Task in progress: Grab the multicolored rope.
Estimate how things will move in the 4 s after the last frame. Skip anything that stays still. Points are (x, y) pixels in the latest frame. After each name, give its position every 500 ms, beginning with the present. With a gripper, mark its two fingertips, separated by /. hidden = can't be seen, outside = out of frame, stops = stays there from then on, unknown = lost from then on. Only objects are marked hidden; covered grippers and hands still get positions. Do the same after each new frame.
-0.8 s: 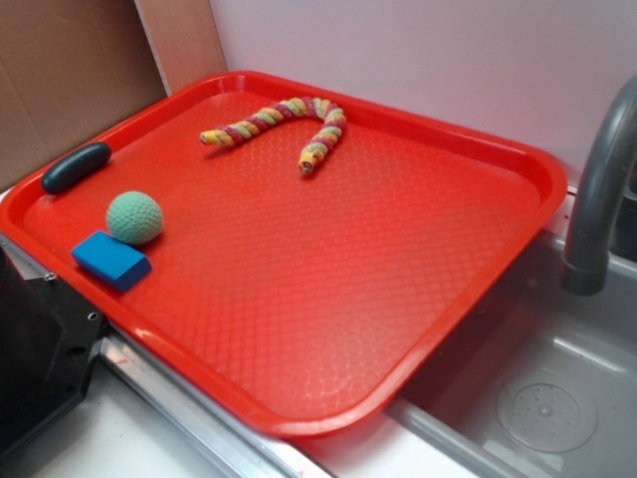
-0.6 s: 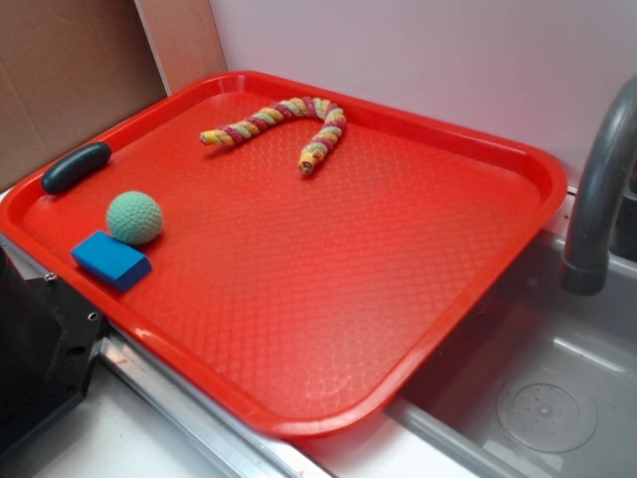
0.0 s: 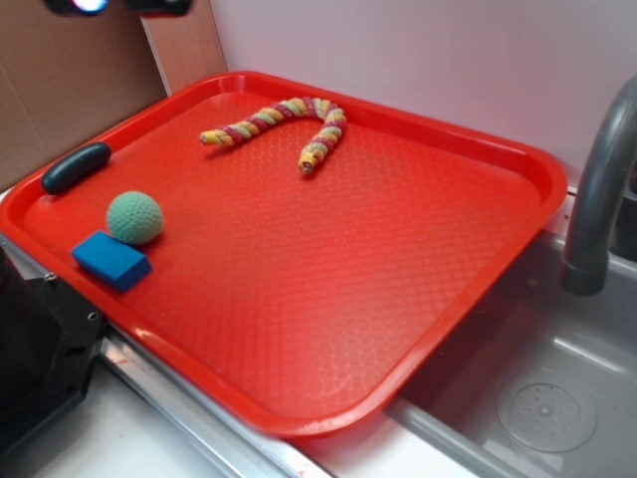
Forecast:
multicolored rope: (286, 124) (286, 124) (286, 124) (286, 124) (286, 125) (286, 126) (274, 118) (255, 90) (269, 66)
robot's right gripper: (107, 18)/(176, 16) (225, 65)/(289, 54) (274, 123)/(336, 116) (276, 125)/(338, 117) (305, 148)/(365, 144) (317, 149)/(354, 147) (312, 151)/(336, 150) (251, 68)/(278, 64) outside

